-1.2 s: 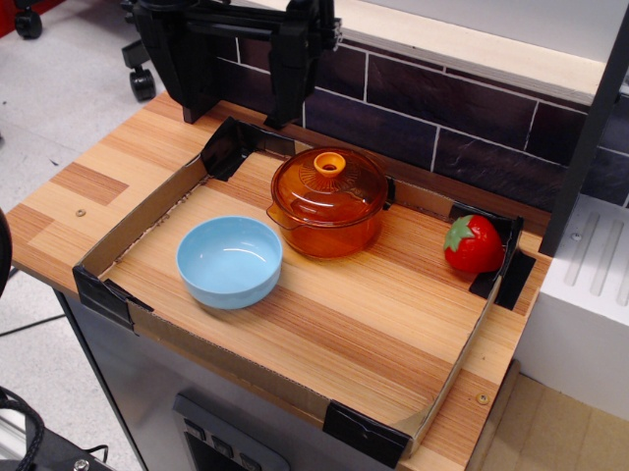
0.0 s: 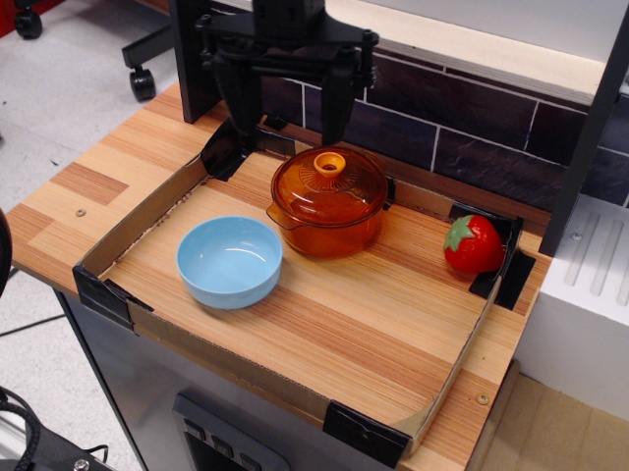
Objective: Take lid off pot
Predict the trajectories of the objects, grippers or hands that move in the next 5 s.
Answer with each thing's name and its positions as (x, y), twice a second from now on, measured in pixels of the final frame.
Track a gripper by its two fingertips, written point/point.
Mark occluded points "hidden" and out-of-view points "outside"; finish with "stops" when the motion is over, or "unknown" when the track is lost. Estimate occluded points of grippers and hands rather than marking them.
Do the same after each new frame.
orange transparent lid: (329, 184) (329, 184) (329, 184) (332, 185) (336, 187) (326, 162) (309, 119) (325, 176) (346, 276) (358, 321) (361, 338)
black robot gripper: (247, 132)/(332, 143) (271, 143)/(353, 151) (290, 161)/(369, 170) (302, 174)/(368, 184) (312, 178)/(359, 184) (304, 153)/(346, 158) (284, 108)/(330, 113) (296, 163)/(346, 171) (319, 262)/(368, 276) (328, 306)/(380, 325) (311, 310)/(381, 338)

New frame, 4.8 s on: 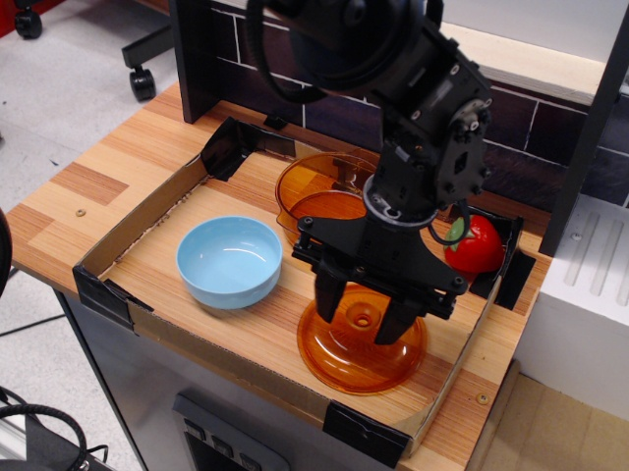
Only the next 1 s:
black robot gripper: (325, 320)/(383, 342) (295, 298)/(376, 332) (284, 289)/(367, 321)

